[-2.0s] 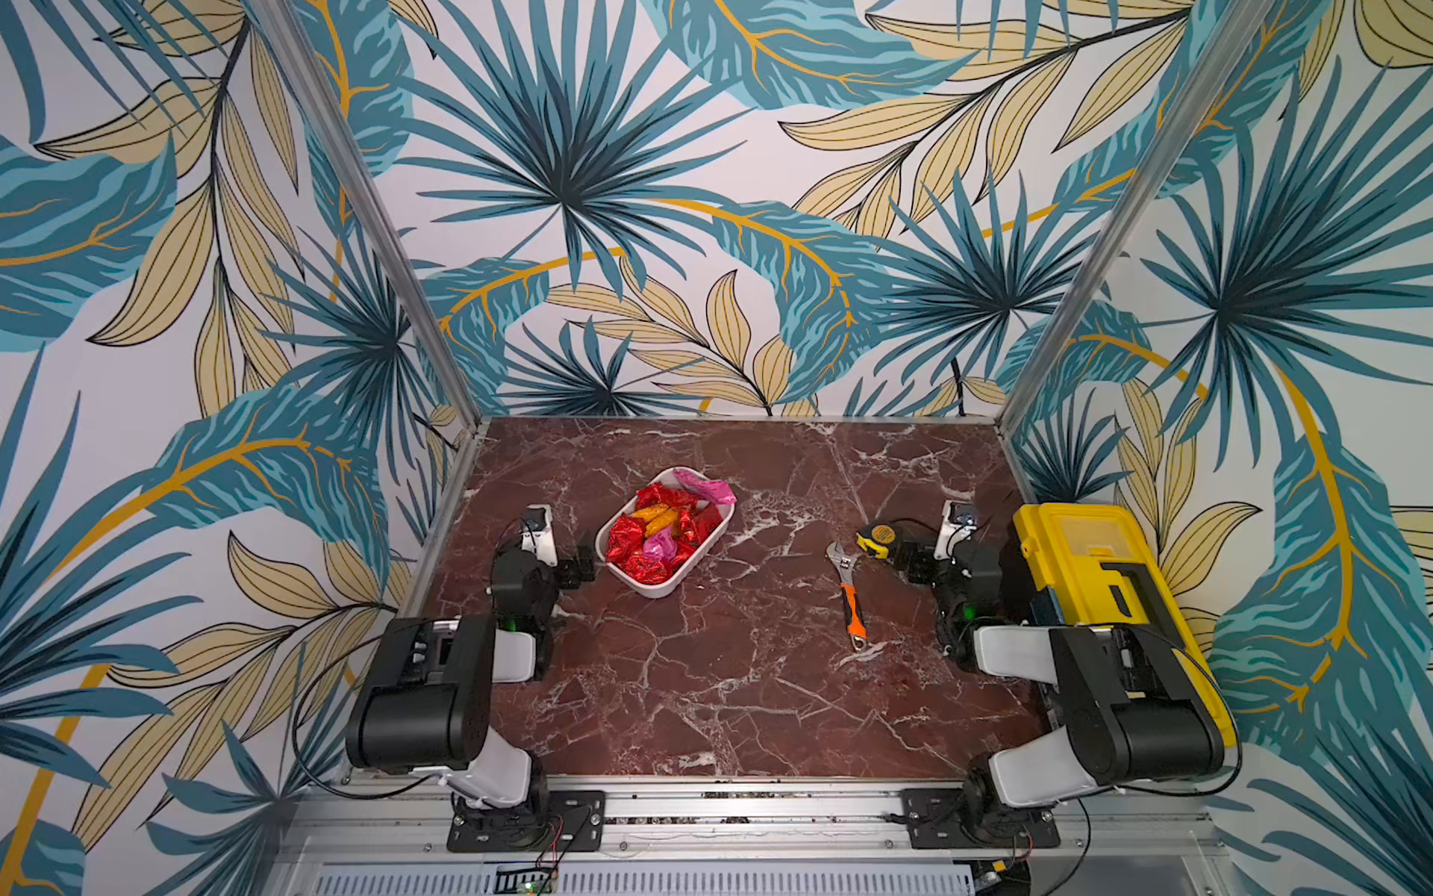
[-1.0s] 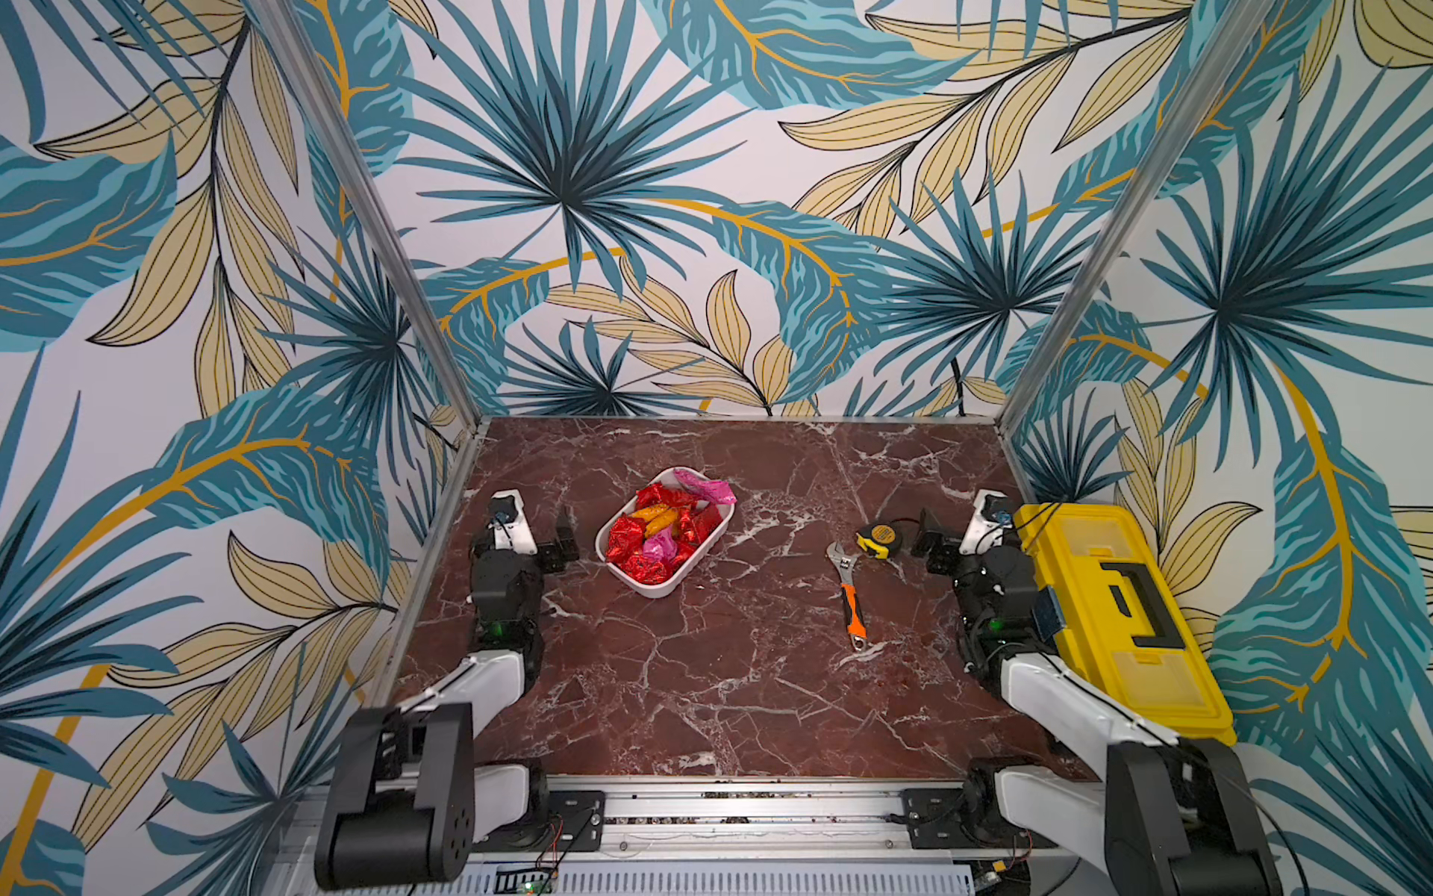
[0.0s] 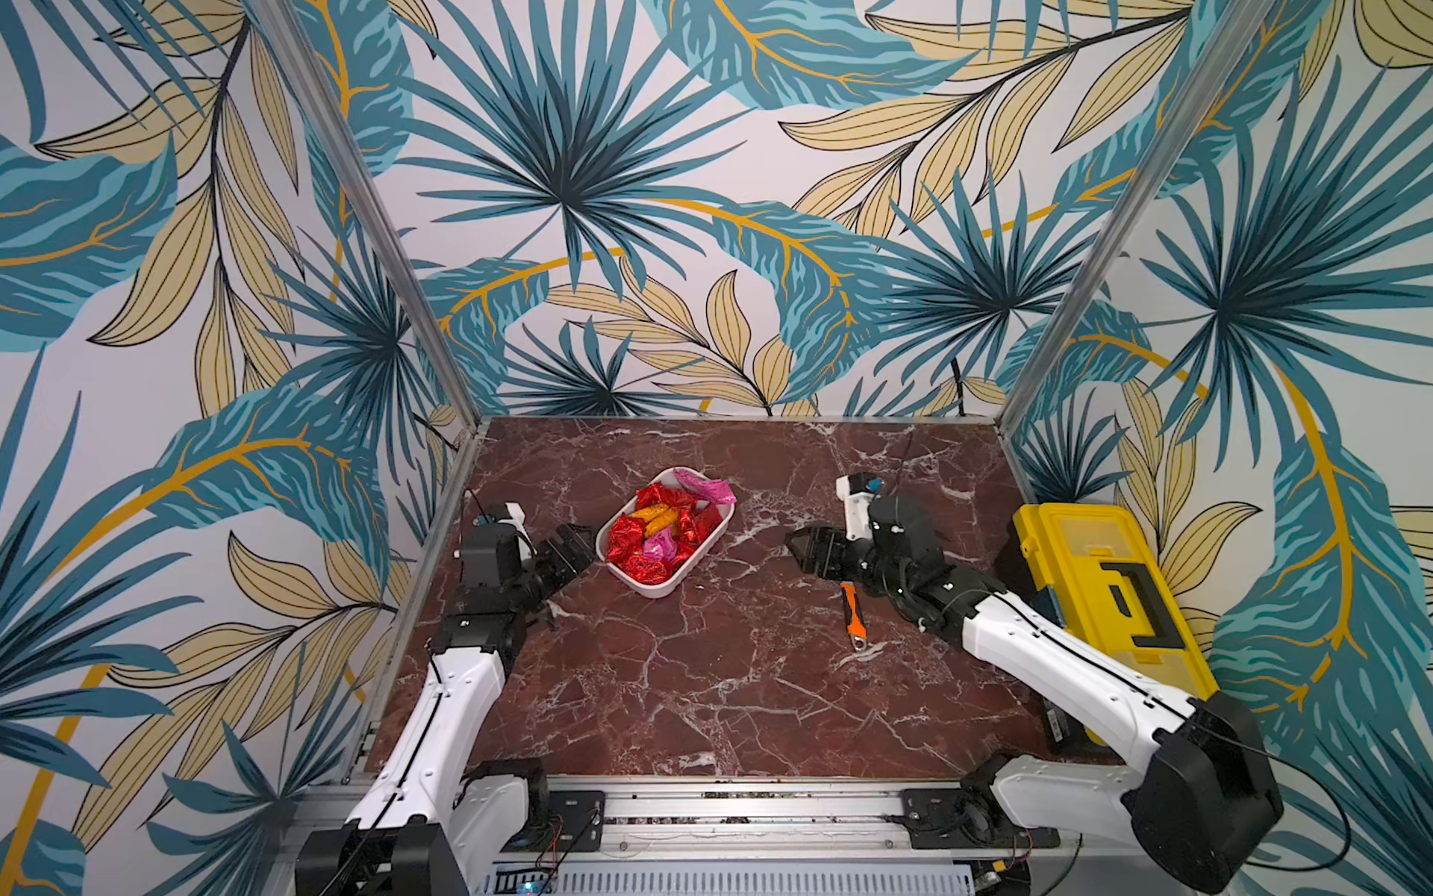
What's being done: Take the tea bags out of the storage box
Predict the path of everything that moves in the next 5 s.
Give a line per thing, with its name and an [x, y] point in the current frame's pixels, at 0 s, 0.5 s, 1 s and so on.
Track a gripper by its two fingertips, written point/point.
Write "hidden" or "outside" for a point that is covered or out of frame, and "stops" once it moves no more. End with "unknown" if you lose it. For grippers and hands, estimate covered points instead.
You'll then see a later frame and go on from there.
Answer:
narrow pink tea bag: [660, 544] [660, 544] [660, 544] [658, 544] [661, 538] [667, 535] [683, 565] [697, 605] [702, 607] [721, 596] [770, 620]
robot's left gripper: [557, 560]/[593, 530] [577, 576]/[604, 545] [581, 577]/[607, 546] [582, 580]/[606, 551] [587, 586]/[611, 557] [587, 577]/[613, 554] [607, 548]/[638, 542] [680, 582]/[698, 590] [700, 596]/[703, 598] [717, 576]/[718, 576] [770, 611]/[772, 611]
robot's right gripper: [787, 537]/[820, 542] [684, 544]/[714, 542] [662, 538]/[682, 537] [661, 546]/[664, 546] [679, 535]/[681, 535] [689, 516]/[691, 516] [713, 557]/[714, 556] [722, 594]/[722, 593] [719, 593]/[720, 592] [743, 566]/[775, 553] [844, 564]/[879, 577]

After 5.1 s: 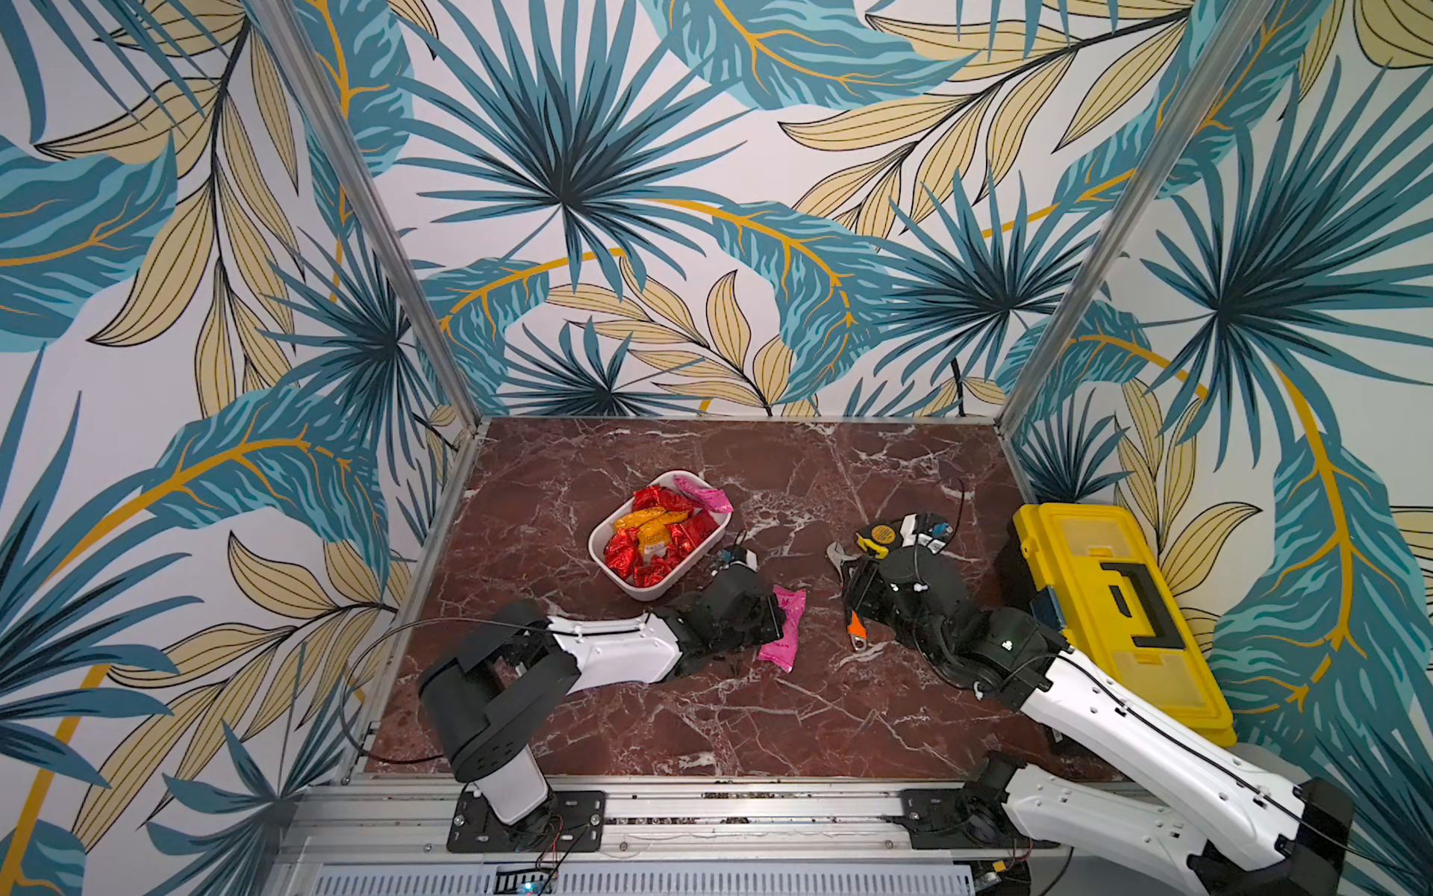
small red tea bag: [622, 544] [622, 544] [622, 544] hidden hidden hidden hidden [647, 557] [700, 592] [705, 605] [704, 605]
robot's left gripper: [781, 615]/[783, 614] [770, 622]/[798, 613] [663, 549]/[694, 537] [607, 563]/[635, 555] [627, 561]/[649, 559] [634, 563]/[642, 562] [636, 557]/[638, 557] [640, 539]/[642, 540] [692, 574]/[694, 575] stops
robot's right gripper: [846, 566]/[882, 580] [850, 569]/[886, 584] [810, 574]/[845, 583] [771, 570]/[805, 577] [770, 569]/[803, 576] [771, 569]/[804, 575] [775, 563]/[809, 570] [764, 559]/[796, 552] [716, 597]/[734, 570] [702, 598]/[709, 587] [700, 593]/[701, 593]

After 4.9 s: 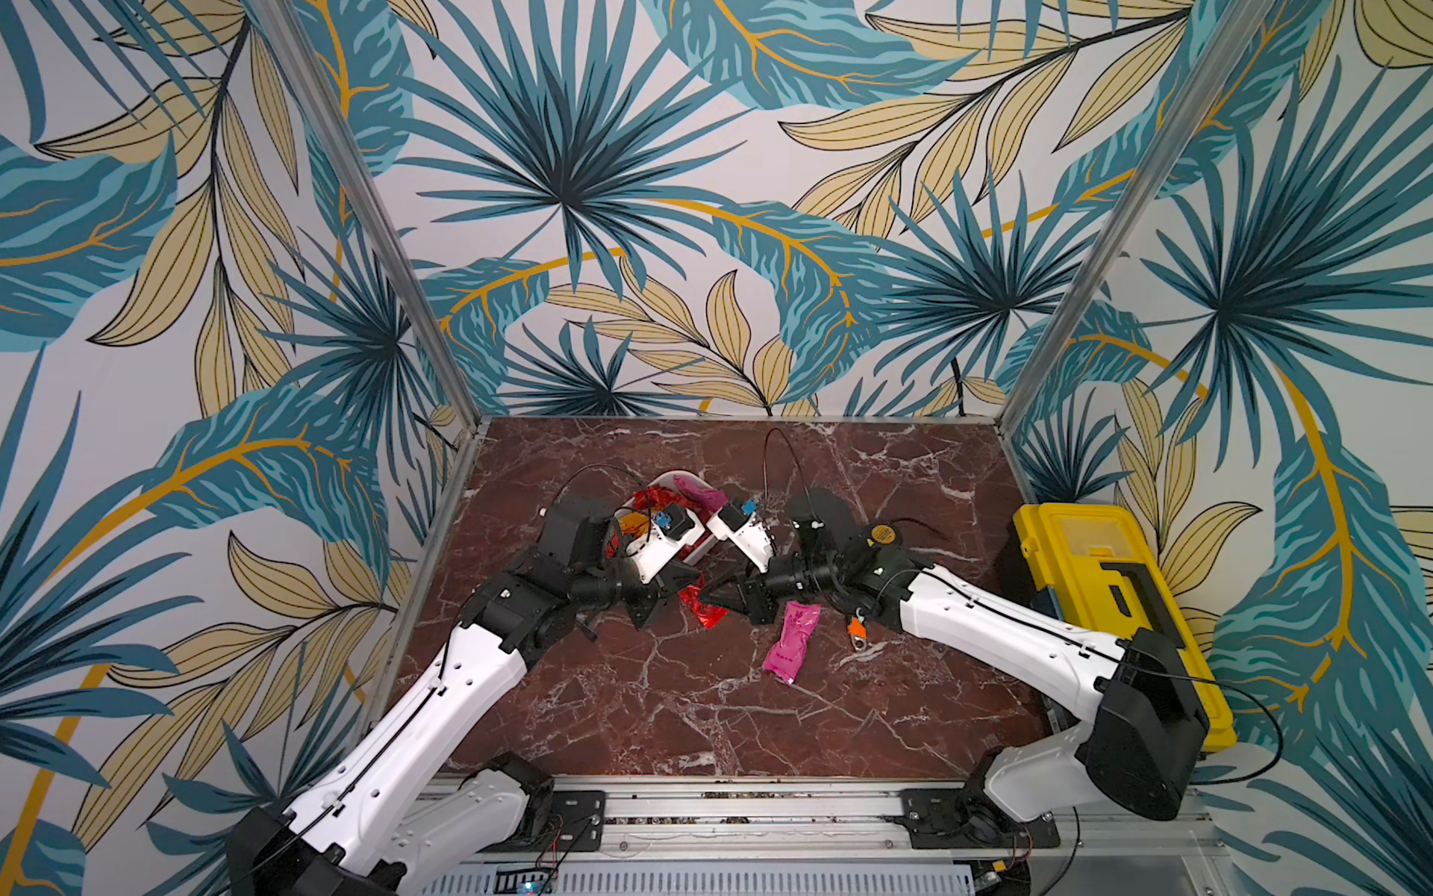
small red tea bag: [703, 605] [708, 605] [728, 607] [731, 623] [734, 636] stops
large red tea bag: [656, 500] [656, 500] [656, 500] [656, 500] [656, 500] hidden hidden hidden hidden [670, 517] [706, 582]
robot's left gripper: [698, 574]/[699, 576] [684, 543]/[714, 580] [625, 540]/[674, 536] [611, 567]/[652, 554] [618, 562]/[653, 550] [636, 516]/[672, 494] [654, 507]/[676, 487] [661, 503]/[671, 492] [661, 493]/[665, 490] [641, 520]/[642, 518] [695, 557]/[696, 558]
robot's right gripper: [700, 596]/[701, 594] [709, 591]/[709, 590] [732, 605]/[732, 605] [739, 633]/[740, 633] [734, 596]/[755, 606] [751, 579]/[774, 583] [761, 576]/[785, 579] [767, 573]/[792, 576] [775, 575]/[800, 577] [774, 576]/[800, 576] [764, 567]/[792, 560]

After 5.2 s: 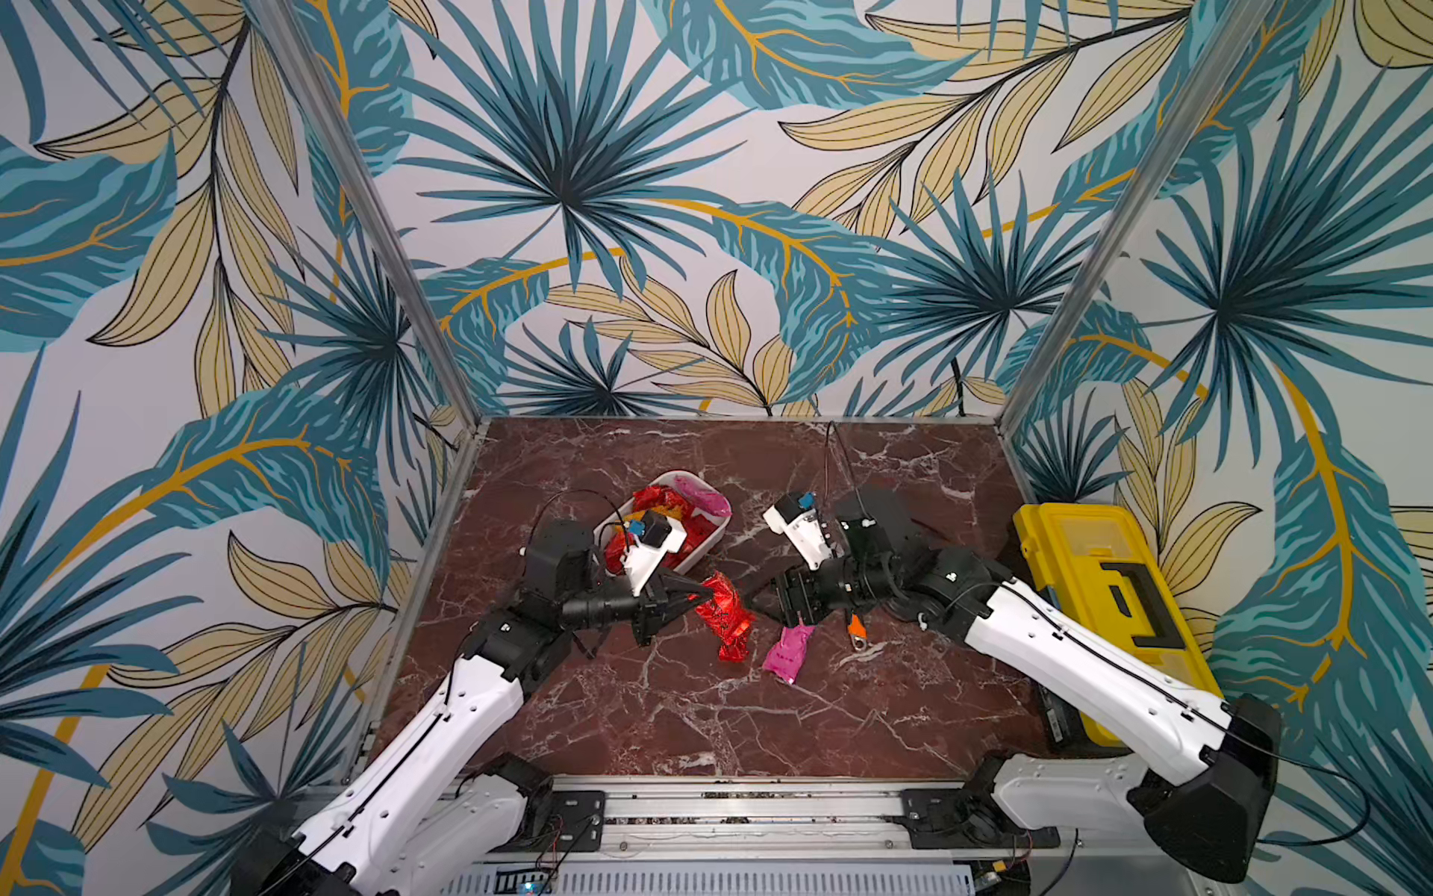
large red tea bag: [723, 612] [728, 620] [786, 636] [849, 652] [831, 653] stops
wide pink tea bag: [699, 493] [699, 493] [699, 493] [699, 493] [699, 493] [699, 493] [699, 494] [698, 498] [695, 499] [704, 498] [737, 523]
robot's left gripper: [710, 591]/[711, 592] [721, 603]/[722, 608] [689, 543]/[720, 589] [628, 535]/[674, 528] [628, 558]/[671, 541] [679, 537]/[714, 512] [685, 507]/[712, 482] [690, 501]/[700, 493] [692, 492]/[694, 490] [690, 500]/[692, 498] [723, 522]/[724, 522]
robot's right gripper: [744, 601]/[766, 588] [727, 616]/[733, 611] [769, 609]/[771, 608] [851, 653]/[855, 654] [828, 640]/[849, 648] [861, 595]/[889, 603] [858, 590]/[886, 598] [851, 590]/[878, 597] [855, 588]/[883, 595] [845, 580]/[871, 588] [786, 551]/[804, 561]

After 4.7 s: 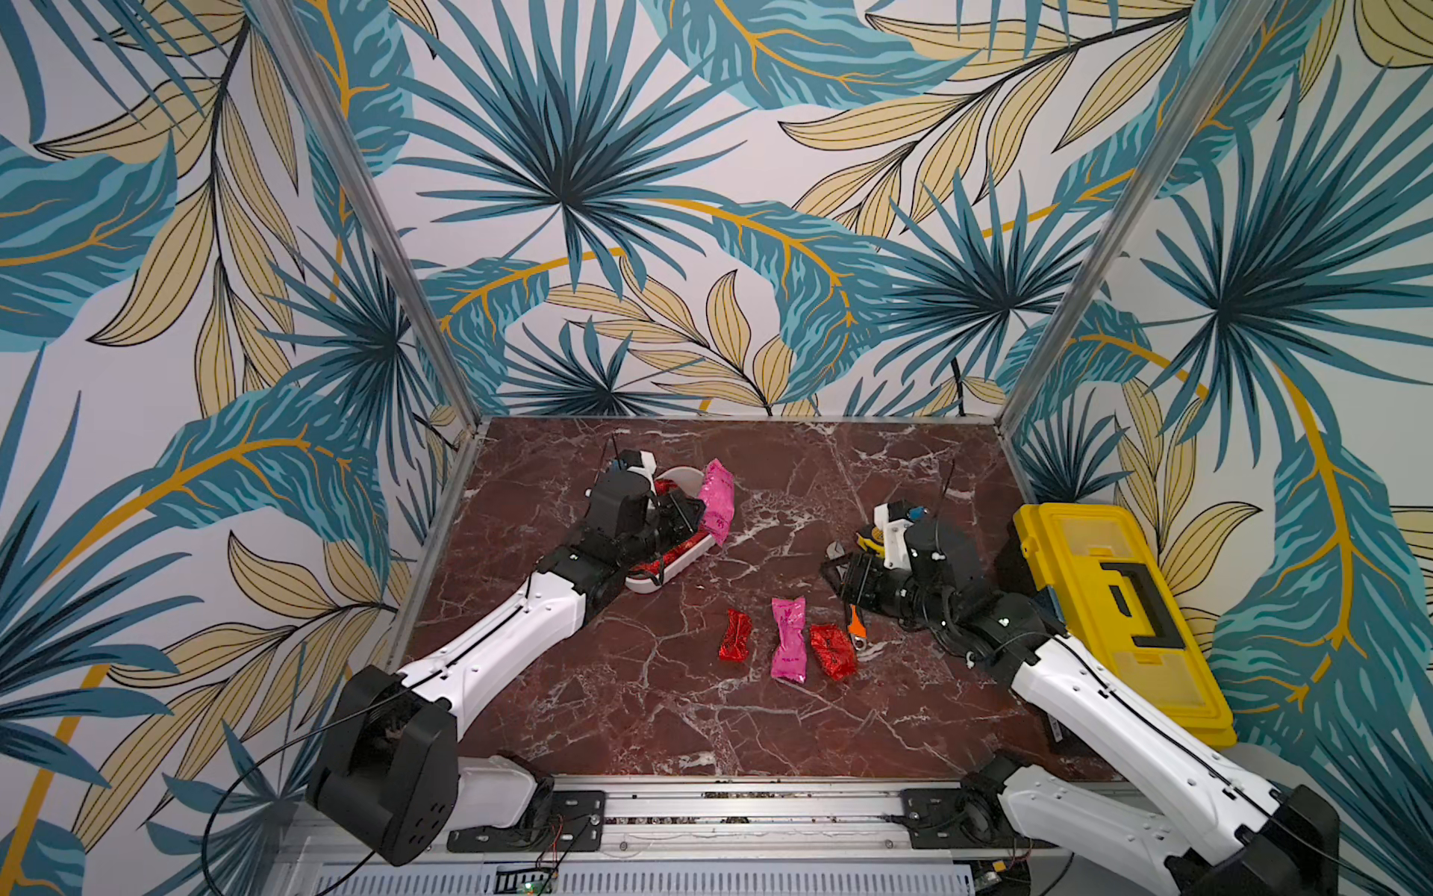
wide pink tea bag: [716, 502] [750, 537] [752, 547] [720, 586] [687, 626] [692, 645] stops
robot's left gripper: [702, 506]/[703, 505] [731, 541]/[731, 541] [730, 557]/[734, 555] [641, 545]/[664, 527] [575, 594]/[610, 567] [582, 571]/[612, 553] [608, 523]/[638, 520] [609, 541]/[637, 543] [605, 540]/[640, 543] [594, 510]/[628, 514] [587, 524]/[608, 529]
robot's right gripper: [821, 568]/[844, 576] [771, 542]/[786, 551] [763, 540]/[764, 540] [737, 590]/[738, 590] [687, 614]/[689, 614] [691, 626]/[709, 625] [718, 586]/[740, 583] stops

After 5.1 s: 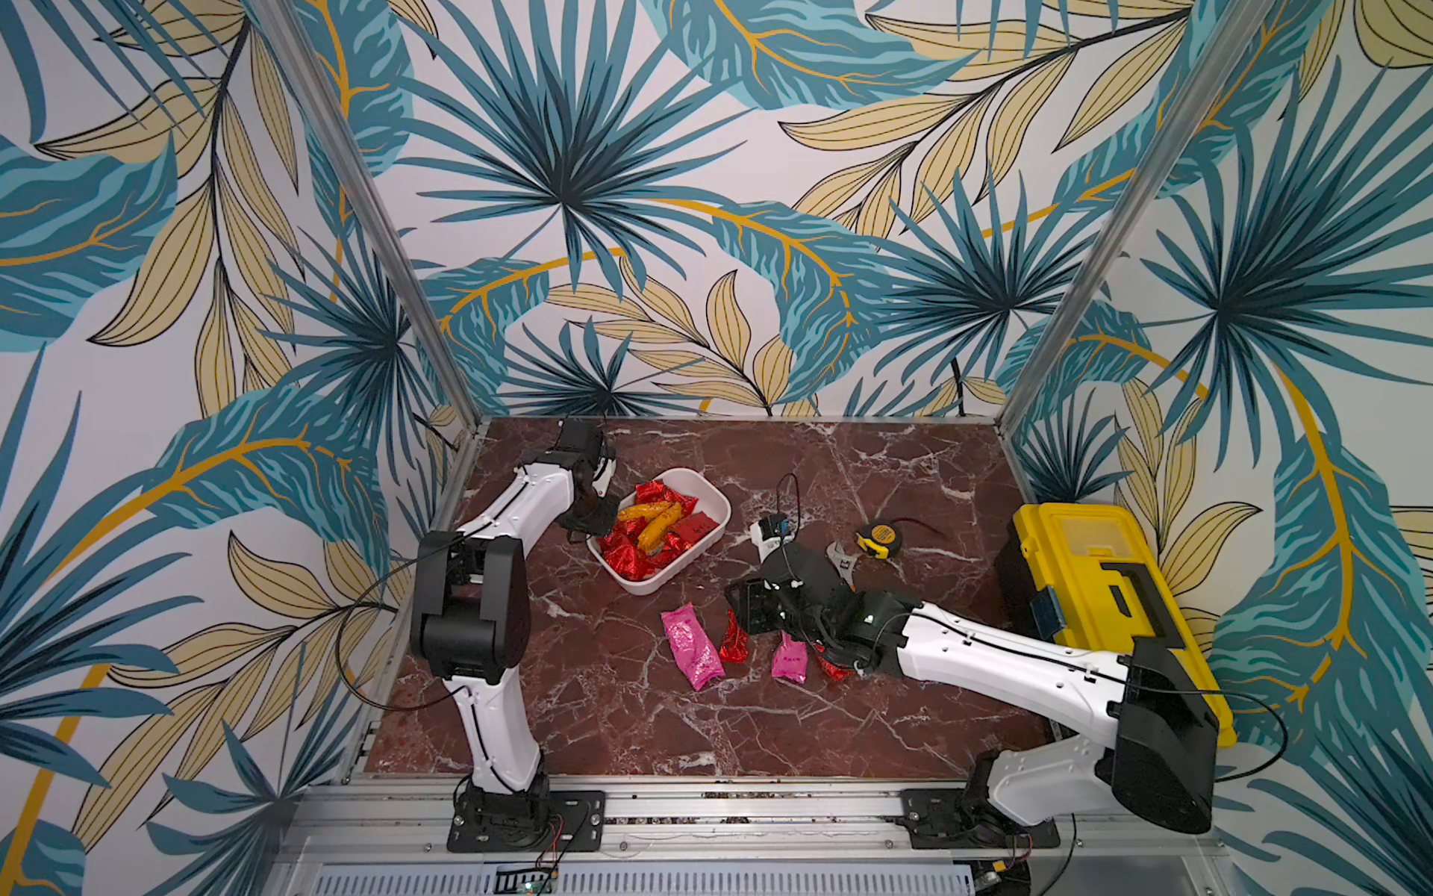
white storage box: [658, 531] [658, 524] [646, 539] [634, 553] stops
yellow-orange tea bag: [649, 522] [647, 517] [633, 530] [620, 544] [620, 544] [624, 537] [629, 529] [625, 506] [652, 500] [697, 523] [709, 526]
robot's left gripper: [587, 523]/[604, 527] [591, 528]/[596, 529] [573, 551]/[578, 551] [547, 579]/[577, 575] [604, 569]/[633, 569] [615, 560]/[638, 561] [624, 554]/[625, 554] [618, 534]/[620, 534] [633, 525]/[634, 526] [678, 552]/[679, 552] [683, 556]/[691, 560]
robot's right gripper: [727, 591]/[749, 587] [729, 587]/[751, 584] [733, 586]/[756, 582] [734, 587]/[757, 584] [733, 590]/[755, 587] [733, 589]/[755, 587] [732, 588]/[755, 587] [730, 587]/[753, 585] [712, 557]/[738, 558] [706, 525]/[728, 524] [709, 520]/[714, 519]

